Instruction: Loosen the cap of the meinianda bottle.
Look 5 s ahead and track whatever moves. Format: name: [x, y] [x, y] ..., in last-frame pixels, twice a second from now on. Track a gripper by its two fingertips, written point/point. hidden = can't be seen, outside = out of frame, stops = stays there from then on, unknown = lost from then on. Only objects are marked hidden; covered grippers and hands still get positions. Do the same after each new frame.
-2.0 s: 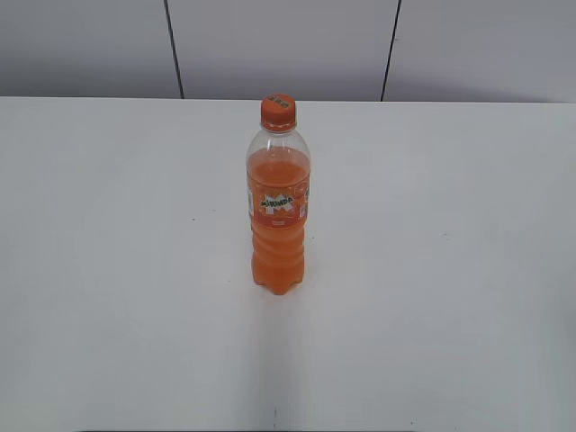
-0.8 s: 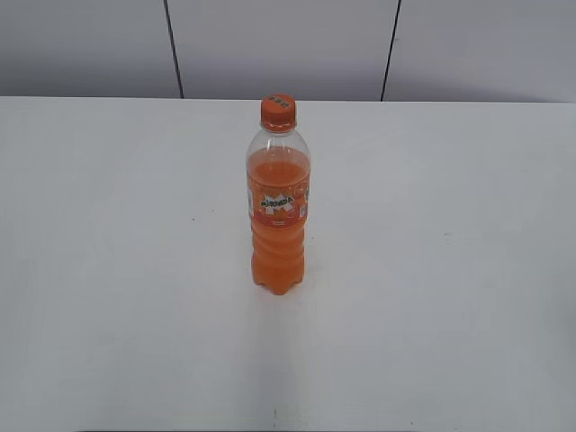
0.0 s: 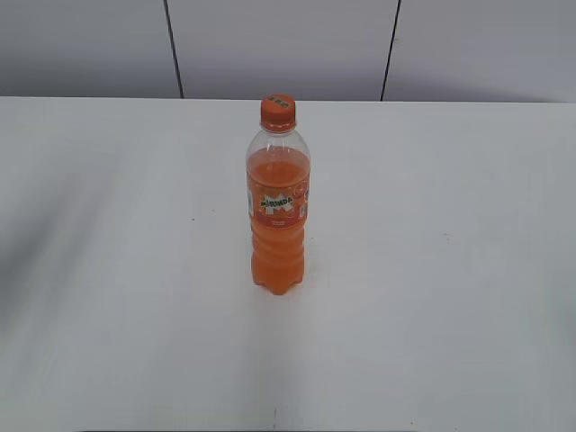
robot's left gripper: outside [20, 92]/[47, 93] [79, 124]/[98, 138] [122, 164]/[134, 201] [190, 194]/[192, 236] [260, 207]/[256, 250] [307, 212]/[306, 251] [309, 218]/[308, 247] [309, 218]/[308, 246] stops

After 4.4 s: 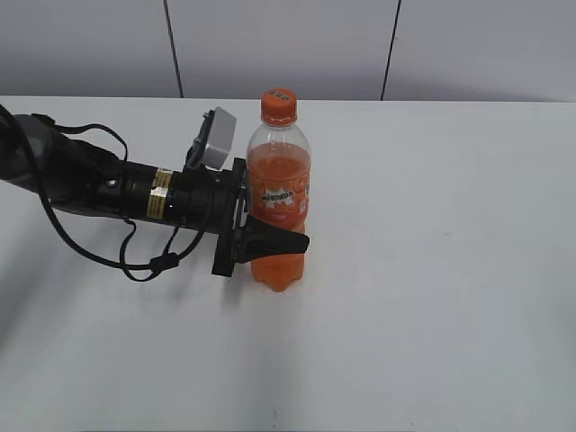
robot's right gripper: outside outside outside outside outside [460, 25]/[491, 37] [322, 49]/[354, 61] [266, 76]/[299, 86] [268, 84]/[301, 92] [267, 86]/[300, 92] [262, 101]/[295, 107]

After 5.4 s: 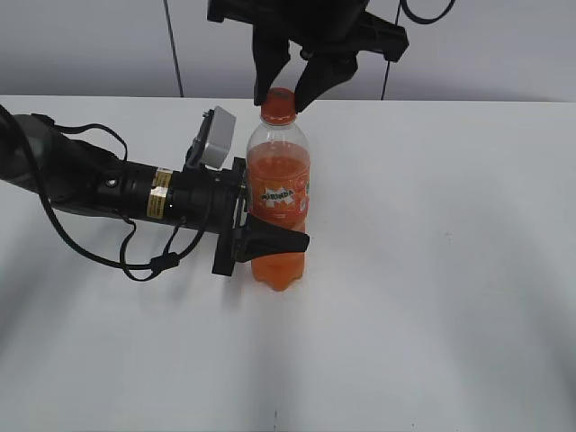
robot's right gripper: [260, 102]/[292, 107] [253, 104]/[293, 111] [257, 107]/[290, 113] [259, 110]/[289, 111] [261, 117]/[281, 106] [265, 122]/[275, 103] [268, 124]/[269, 102] [267, 125]/[266, 102] [263, 127]/[263, 100] [244, 104]/[260, 72] [238, 72]/[284, 69]

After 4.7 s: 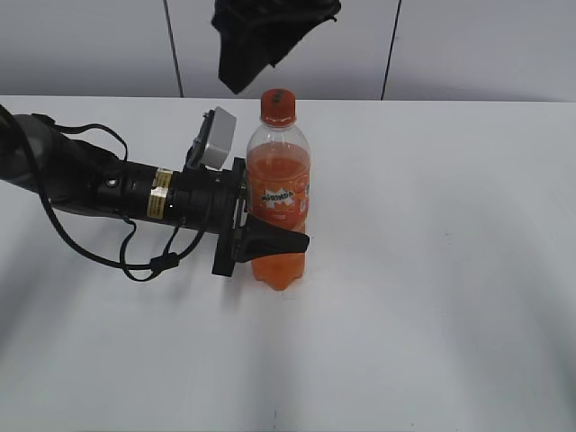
robot's right gripper: [233, 83]/[265, 63] [245, 69]/[292, 69] [246, 56]/[296, 62] [253, 82]/[301, 87] [251, 95]/[299, 98] [258, 112]/[297, 115] [260, 111]/[290, 113] [261, 116]/[286, 109] [266, 120]/[279, 103] [268, 125]/[267, 102] [272, 126]/[261, 102]

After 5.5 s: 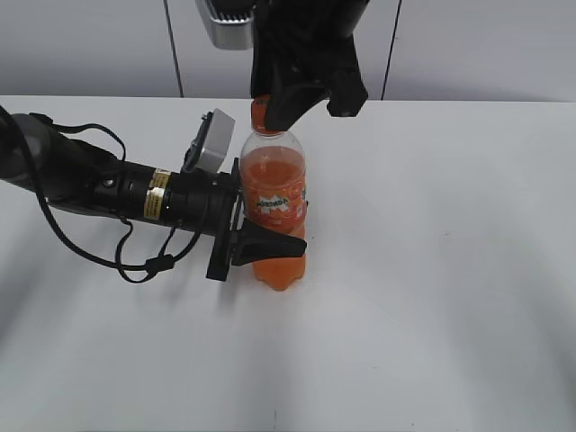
robot's right gripper: [270, 126]/[258, 102] [264, 128]/[252, 99] [255, 127]/[245, 86] [234, 75]/[267, 51] [238, 59]/[289, 62] [247, 98]/[299, 102] [251, 102]/[294, 105] [258, 103]/[290, 105] [249, 110]/[291, 113] [251, 111]/[289, 114] [258, 115]/[285, 110]

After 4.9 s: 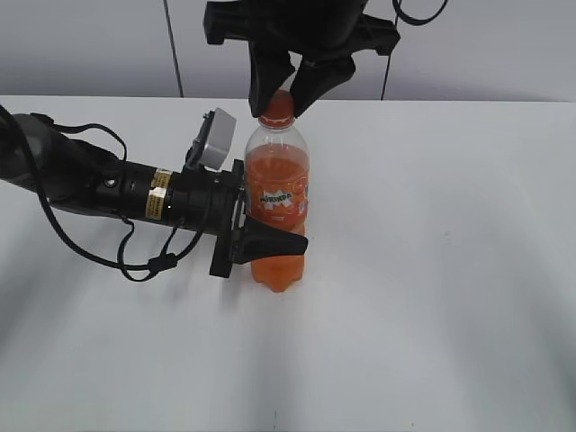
robot's right gripper: [257, 112]/[287, 112] [262, 121]/[278, 106] [269, 126]/[269, 103] [270, 127]/[265, 103] [267, 127]/[261, 103] [267, 128]/[261, 103] [258, 133]/[252, 102] [252, 121]/[249, 88] [227, 53]/[243, 21] [238, 2]/[285, 2] [265, 49]/[314, 55]

